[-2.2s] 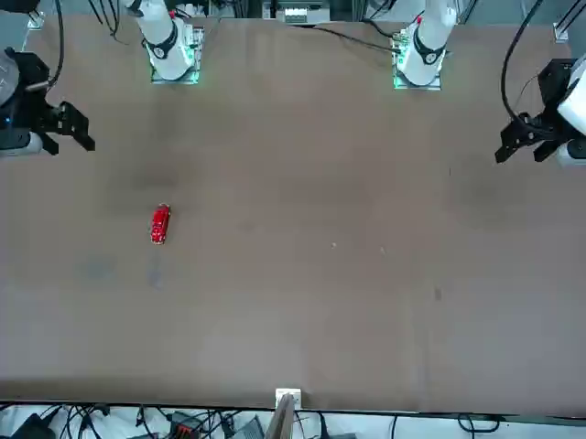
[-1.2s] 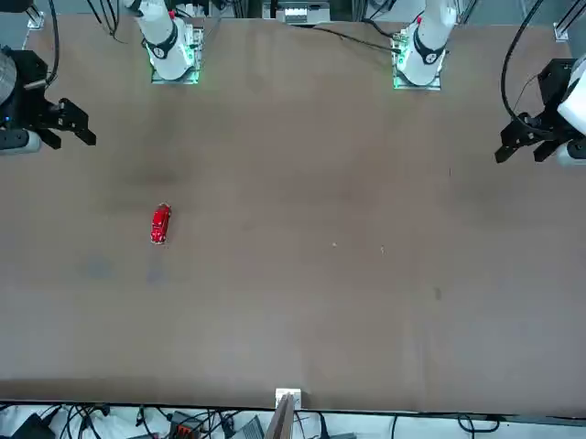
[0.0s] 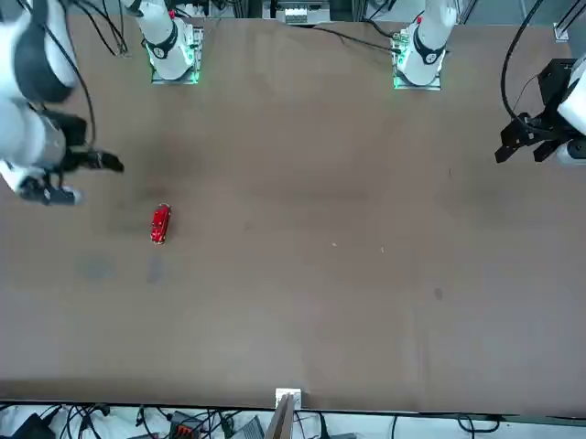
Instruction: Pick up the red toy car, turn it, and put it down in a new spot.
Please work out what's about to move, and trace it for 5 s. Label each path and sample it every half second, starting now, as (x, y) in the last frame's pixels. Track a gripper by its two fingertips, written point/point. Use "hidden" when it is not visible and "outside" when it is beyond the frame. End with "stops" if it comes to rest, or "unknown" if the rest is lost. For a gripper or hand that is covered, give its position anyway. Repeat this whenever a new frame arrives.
red toy car: (160, 224) (160, 224) (160, 224) (160, 224) (160, 224) (160, 224) (146, 220) (112, 221) (70, 230) (28, 238) (26, 251)
left gripper: (123, 169)/(88, 168) (140, 187)/(109, 187) (158, 206)/(131, 205) (171, 221)/(147, 219) (172, 225)/(149, 223) (169, 225)/(151, 222) (153, 222)/(138, 218) (118, 227)/(103, 219) (72, 239)/(65, 223) (26, 249)/(31, 226) (22, 262)/(30, 240)

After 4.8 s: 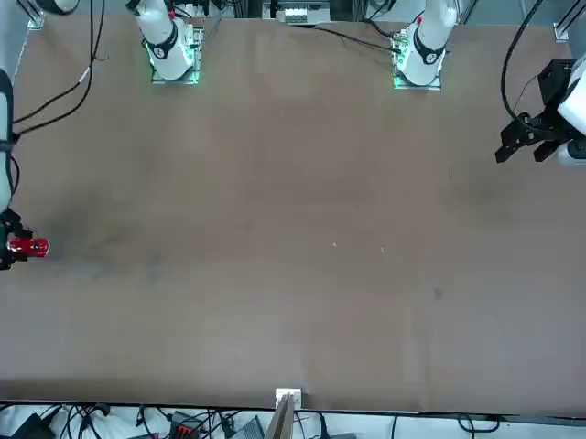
red toy car: (28, 247) (26, 253) (29, 254) (29, 257) stops
left gripper: (25, 258)/(31, 236) (22, 263)/(30, 242) (24, 264)/(33, 243) (24, 267)/(33, 246) (25, 269)/(34, 246) (21, 272)/(33, 243) (8, 256)/(17, 223) outside (36, 210)/(16, 186) (67, 171)/(33, 163) (96, 152)/(59, 153)

